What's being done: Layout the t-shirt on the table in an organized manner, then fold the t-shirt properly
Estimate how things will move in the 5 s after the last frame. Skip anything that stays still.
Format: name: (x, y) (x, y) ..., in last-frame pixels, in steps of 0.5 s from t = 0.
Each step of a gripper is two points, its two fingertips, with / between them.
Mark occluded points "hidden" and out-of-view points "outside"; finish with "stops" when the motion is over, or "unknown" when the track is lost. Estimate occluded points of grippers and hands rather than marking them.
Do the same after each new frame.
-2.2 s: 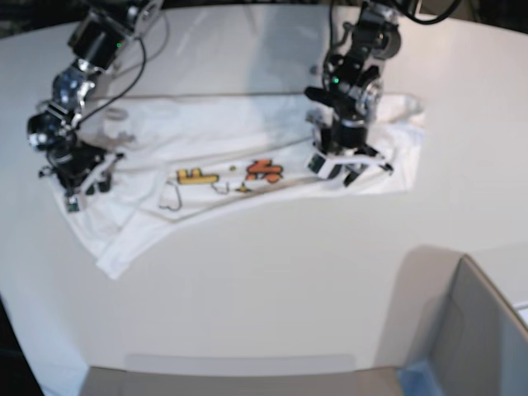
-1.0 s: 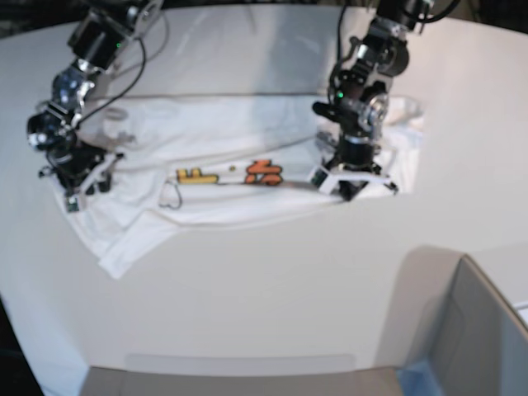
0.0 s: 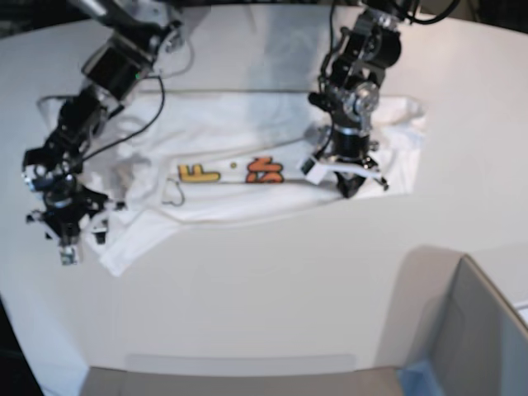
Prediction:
white printed t-shirt: (214, 160) (214, 159) (214, 159) (214, 159) (214, 159) (214, 159) (214, 159) (214, 159) (215, 159) (218, 156) (227, 150)
robot's left gripper: (348, 190)/(348, 190) (348, 185)/(348, 184) (349, 181)/(348, 180) (349, 181)/(349, 181) (349, 180)/(349, 180) (349, 180)/(349, 179) (349, 180)/(349, 179) (345, 180)/(345, 179) (347, 182)/(346, 182) (352, 194)/(351, 193) (358, 176)/(358, 176)
robot's right gripper: (94, 237)/(73, 237) (137, 215)/(119, 214) (144, 229)/(127, 227) (150, 236)/(133, 233) (134, 232)/(118, 229) (138, 231)/(124, 226) (141, 244)/(127, 239) (142, 244)/(141, 244) (143, 253)/(142, 254) (144, 233)/(143, 233) (137, 213)/(137, 213)

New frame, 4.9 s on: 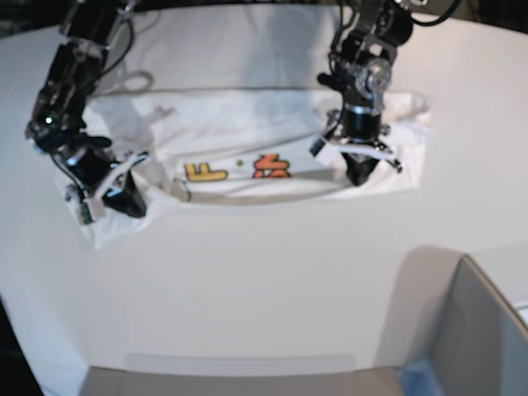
white printed t-shirt: (225, 151) (233, 146) (235, 141) (233, 141) (235, 139) stops
robot's left gripper: (357, 181)/(357, 180) (363, 164)/(363, 163) (369, 147)/(369, 146) (366, 139)/(366, 139) (366, 140)/(366, 139) (365, 140)/(365, 139) (365, 139)/(365, 139) (363, 143)/(353, 134) (391, 142)/(379, 133) (371, 144)/(361, 134) (376, 151)/(365, 141)
robot's right gripper: (136, 216)/(135, 216) (124, 197)/(124, 197) (123, 167)/(122, 168) (110, 166)/(109, 166) (125, 127)/(124, 128) (162, 126)/(161, 127) (161, 112)/(160, 112) stops

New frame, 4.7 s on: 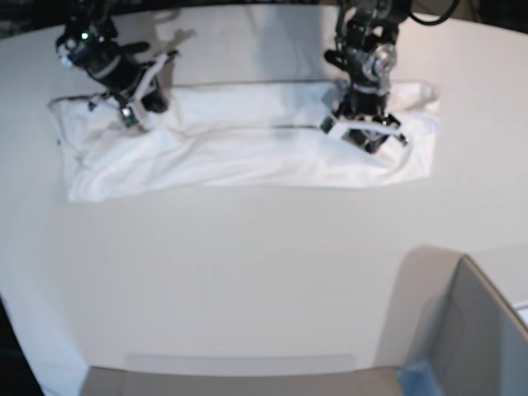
robot's left gripper: (370, 145)/(359, 134) (391, 161)/(379, 152) (391, 157)/(379, 148) (400, 149)/(388, 141) (401, 148)/(400, 148) (423, 158)/(422, 157) (419, 164)/(419, 164) (424, 153)/(424, 152) (405, 131)/(404, 131) (424, 117)/(424, 116) (425, 117)/(425, 117)

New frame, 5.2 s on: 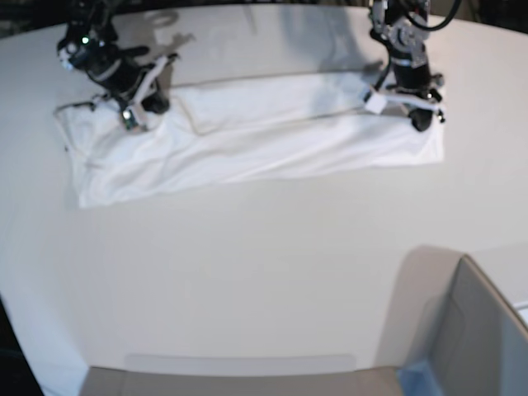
robot's left gripper: (426, 122)/(425, 122) (426, 109)/(419, 97) (460, 116)/(450, 104) (475, 114)/(463, 103) (445, 144)/(425, 139) (428, 127)/(410, 123) stops
robot's right gripper: (158, 111)/(157, 111) (158, 111)/(158, 111) (158, 111)/(157, 111) (158, 111)/(157, 111) (157, 111)/(156, 111) (158, 127)/(158, 128) (151, 111)/(146, 114) (124, 111)/(112, 113) (121, 134)/(98, 137) (115, 150)/(94, 148) (124, 150)/(105, 147)

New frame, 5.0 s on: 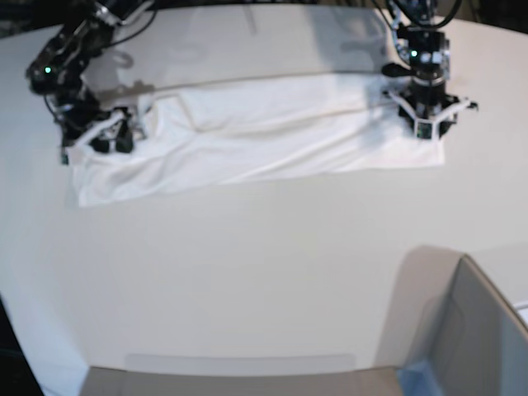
white printed t-shirt: (244, 134) (244, 134) (244, 134) (244, 134) (244, 134) (244, 134) (245, 132) (245, 128) stops
robot's left gripper: (427, 123)/(409, 120) (425, 124)/(407, 120) (424, 124)/(406, 120) (424, 124)/(406, 120) (424, 122)/(406, 117) (424, 122)/(406, 117) (424, 122)/(406, 118) (424, 122)/(406, 117) (426, 111)/(408, 106) (433, 128)/(414, 124) (400, 118)/(382, 112)
robot's right gripper: (124, 150)/(105, 147) (125, 157)/(113, 157) (129, 154)/(128, 154) (115, 150)/(92, 150) (125, 157)/(105, 155) (114, 155)/(113, 155) (97, 151)/(96, 151) (74, 133)/(74, 132) (74, 129)/(74, 129) (112, 148)/(112, 148) (135, 159)/(135, 159)

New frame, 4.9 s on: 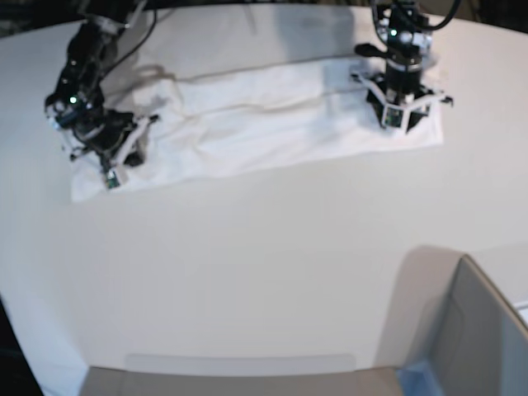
white printed t-shirt: (246, 122) (251, 134) (255, 143) (255, 143) (255, 142) (255, 142) (255, 142) (256, 143) (257, 144) (259, 144) (267, 144)
robot's left gripper: (401, 126)/(382, 120) (420, 136)/(403, 134) (425, 147)/(406, 144) (452, 151)/(427, 149) (503, 126)/(480, 130) (479, 130)/(455, 130) (479, 141)/(455, 141) (457, 139)/(432, 140) (439, 128)/(417, 129) (403, 138)/(401, 138) (442, 140)/(440, 139)
robot's right gripper: (134, 163)/(133, 164) (127, 168)/(127, 168) (112, 168)/(112, 168) (113, 167)/(112, 167) (113, 167)/(112, 167) (115, 168)/(115, 168) (115, 168)/(115, 168) (117, 169)/(117, 169) (125, 172)/(125, 172) stops

